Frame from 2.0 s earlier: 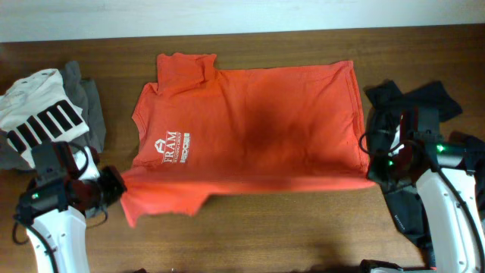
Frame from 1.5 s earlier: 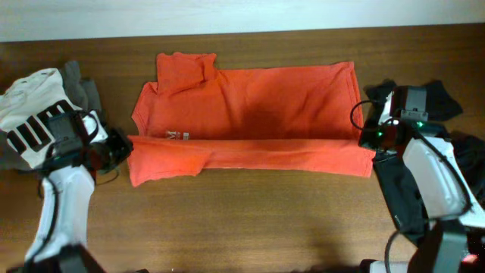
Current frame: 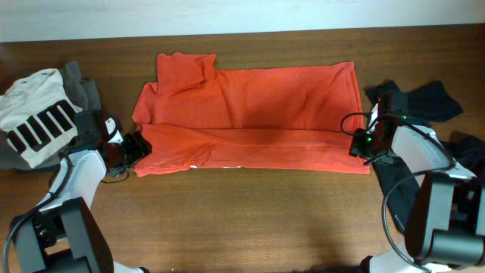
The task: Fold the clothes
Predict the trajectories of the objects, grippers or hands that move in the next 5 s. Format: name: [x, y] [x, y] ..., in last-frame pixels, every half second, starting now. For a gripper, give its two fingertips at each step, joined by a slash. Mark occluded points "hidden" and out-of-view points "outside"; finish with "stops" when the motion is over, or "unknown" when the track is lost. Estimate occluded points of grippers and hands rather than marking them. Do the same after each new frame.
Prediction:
red t-shirt: [245, 118] [245, 118] [242, 125] [237, 138] [235, 149] stops
robot's left gripper: [131, 160]/[151, 146] [132, 170]/[154, 153] [141, 167]/[151, 160] [135, 188]/[136, 187] [124, 192]/[127, 189] [100, 165]/[130, 143] [123, 84]/[156, 77] [142, 85]/[169, 81] [166, 88]/[168, 88] [156, 88]/[172, 86] [161, 85]/[170, 84]
robot's right gripper: [352, 150]/[368, 155] [349, 157]/[365, 161] [355, 165]/[361, 167] [359, 187]/[359, 187] [360, 193]/[363, 194] [363, 163]/[386, 170] [362, 168]/[386, 175] [359, 168]/[382, 175] [360, 146]/[378, 151] [348, 125]/[368, 130] [343, 121]/[365, 126]

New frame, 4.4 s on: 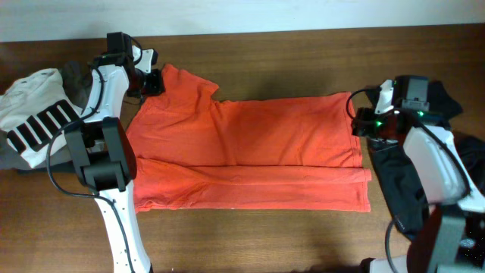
red t-shirt: [235, 149] [235, 149] [235, 149] [235, 149] [235, 149] [235, 149] [235, 149] [236, 149] [240, 150] [244, 156] [246, 165]
robot's left gripper: [161, 89]/[168, 88] [153, 85]/[171, 84] [173, 87]/[173, 87] [157, 85]/[175, 85] [165, 88]/[166, 88] [169, 89]/[169, 89] [169, 91]/[169, 91] [169, 91]/[169, 91] [161, 91]/[161, 91] [145, 87]/[145, 87] [140, 118]/[140, 118]
robot's right gripper: [351, 124]/[371, 128] [343, 123]/[365, 128] [344, 112]/[366, 116] [344, 113]/[366, 118] [344, 114]/[366, 118] [346, 100]/[367, 103] [336, 94]/[358, 97] [335, 96]/[343, 97] [354, 98]/[354, 98] [366, 111]/[366, 111] [376, 132]/[376, 132]

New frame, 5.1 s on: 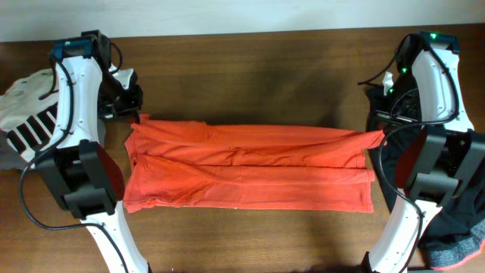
red t-shirt: [246, 167] [245, 173] [245, 176] [245, 177] [245, 177] [245, 177] [245, 177] [244, 175] [242, 170] [232, 170] [222, 171]
robot's left gripper: [141, 123]/[141, 123] [143, 142]/[143, 142] [148, 170]/[148, 170] [137, 175]/[138, 175] [134, 175]/[139, 174] [138, 173]/[143, 172] [138, 173]/[143, 171] [137, 173]/[143, 171] [119, 162]/[144, 153] stops
robot's right gripper: [376, 133]/[376, 133] [363, 162]/[363, 162] [360, 179]/[361, 179] [364, 187]/[365, 188] [359, 185]/[372, 188] [351, 178]/[374, 183] [352, 189]/[370, 195] [356, 184]/[356, 184] [368, 159]/[368, 159] [312, 152]/[313, 152] [259, 165]/[264, 163]

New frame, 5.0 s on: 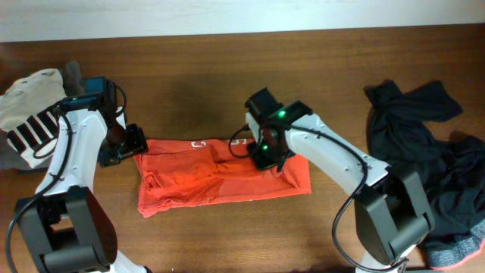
red t-shirt: [222, 171] [222, 171] [222, 171] [222, 171] [222, 171] [222, 171] [222, 171] [219, 171] [210, 170] [190, 167] [192, 164]
robot's left gripper: [120, 162]/[144, 153] [120, 161]/[144, 152] [120, 161]/[144, 152] [120, 161]/[144, 152] [120, 161]/[144, 152] [120, 161]/[145, 152] [118, 164]/[152, 151] [138, 187]/[167, 175] [164, 183]/[165, 183] [108, 154]/[110, 153] [171, 145]/[173, 145]
robot's right gripper: [259, 165]/[264, 163] [240, 181]/[254, 172] [264, 161]/[282, 154] [259, 162]/[275, 157] [260, 162]/[273, 159] [234, 145]/[249, 141] [276, 148]/[296, 145] [300, 146]/[322, 144] [301, 147]/[323, 144] [307, 147]/[329, 145] [334, 144]/[357, 146]

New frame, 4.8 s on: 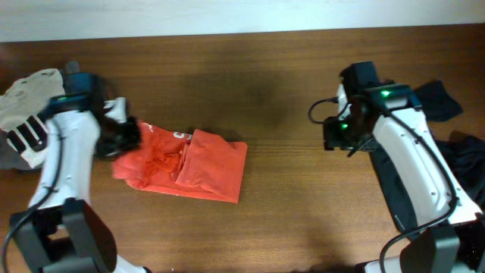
red t-shirt: [185, 163] [202, 166] [207, 169] [207, 170] [208, 169] [208, 169] [208, 169] [208, 169] [208, 168] [213, 169] [220, 170]
robot's left gripper: [140, 147]/[143, 147] [198, 151]/[200, 151] [211, 159]/[213, 160] [229, 171]/[244, 177] [197, 137]/[206, 138] [220, 147]/[224, 147] [235, 156]/[249, 155] [242, 153]/[256, 157] [209, 137]/[225, 139] [232, 159]/[248, 162] [250, 169]/[265, 172]
robot's right gripper: [327, 144]/[350, 145] [335, 146]/[358, 147] [335, 147]/[358, 148] [335, 147]/[358, 148] [334, 147]/[358, 149] stops

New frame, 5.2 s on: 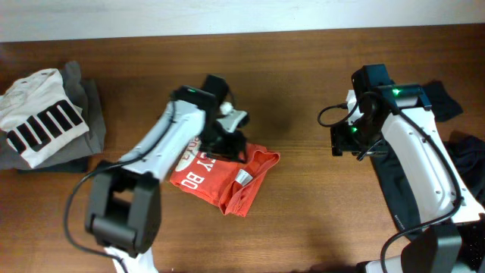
red t-shirt: [222, 171] [222, 171] [221, 166] [217, 147] [217, 147] [217, 147] [217, 147] [217, 147] [220, 147] [213, 145] [186, 145]
robot's left gripper: [230, 160]/[245, 162] [182, 166]/[201, 162] [190, 182]/[207, 178] [161, 143]/[179, 136] [187, 146]/[206, 142] [197, 193]/[214, 192] [191, 182]/[205, 181] [166, 157]/[191, 148] [195, 179]/[215, 166] [211, 165]/[211, 165] [161, 155]/[162, 154]
robot's right gripper: [333, 152]/[360, 152] [320, 146]/[344, 141] [319, 147]/[343, 142] [319, 149]/[344, 145] [319, 150]/[343, 146] [320, 152]/[344, 148] [320, 152]/[344, 148] [320, 153]/[344, 148] stops

